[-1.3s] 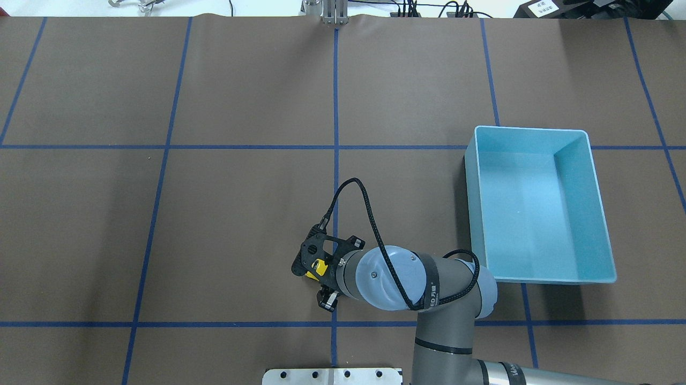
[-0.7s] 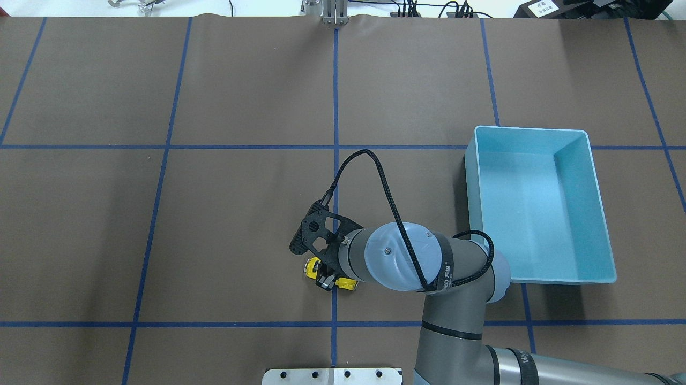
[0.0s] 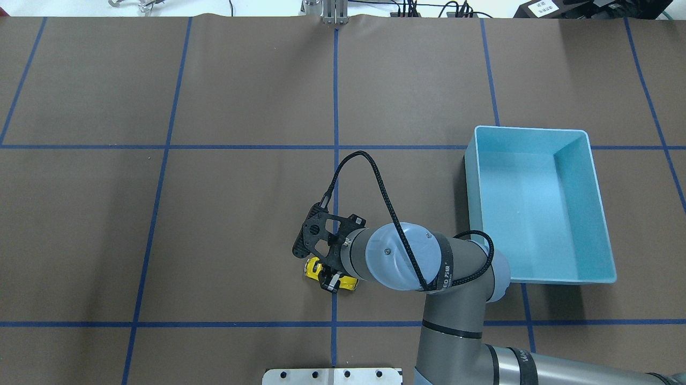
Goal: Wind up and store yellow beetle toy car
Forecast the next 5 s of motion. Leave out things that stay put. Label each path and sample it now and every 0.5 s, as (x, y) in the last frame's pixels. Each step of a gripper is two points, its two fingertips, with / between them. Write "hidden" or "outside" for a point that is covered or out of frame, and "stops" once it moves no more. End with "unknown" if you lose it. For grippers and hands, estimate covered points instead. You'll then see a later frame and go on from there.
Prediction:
yellow beetle toy car: (330, 275) (330, 275) (330, 275) (330, 275) (330, 275) (330, 262) (369, 229) (472, 184) (531, 173) (541, 181) (523, 202)
robot's right gripper: (319, 260)/(327, 243) (316, 274)/(331, 234) (310, 282)/(324, 243) (310, 290)/(324, 252) (314, 282)/(323, 260) (306, 276)/(314, 255) (339, 223)/(347, 201) (463, 186)/(464, 162) (524, 185)/(522, 163) (531, 193)/(529, 174) (509, 215)/(509, 197)

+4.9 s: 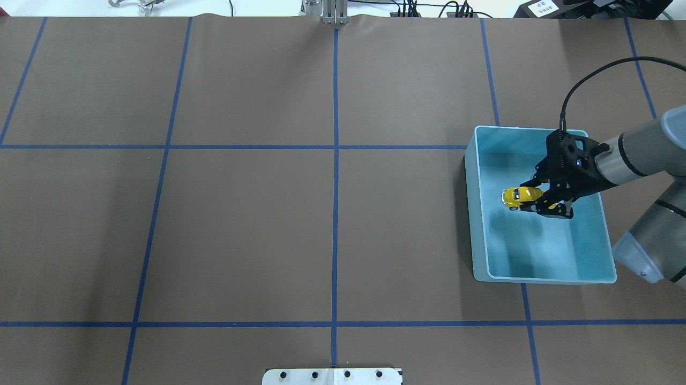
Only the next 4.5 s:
yellow beetle toy car: (527, 199) (506, 216) stops
robot's right gripper: (515, 209)/(515, 191) (496, 226)/(497, 207) (524, 238)/(525, 198) (596, 182)/(610, 146) (663, 140)/outside outside outside outside stops

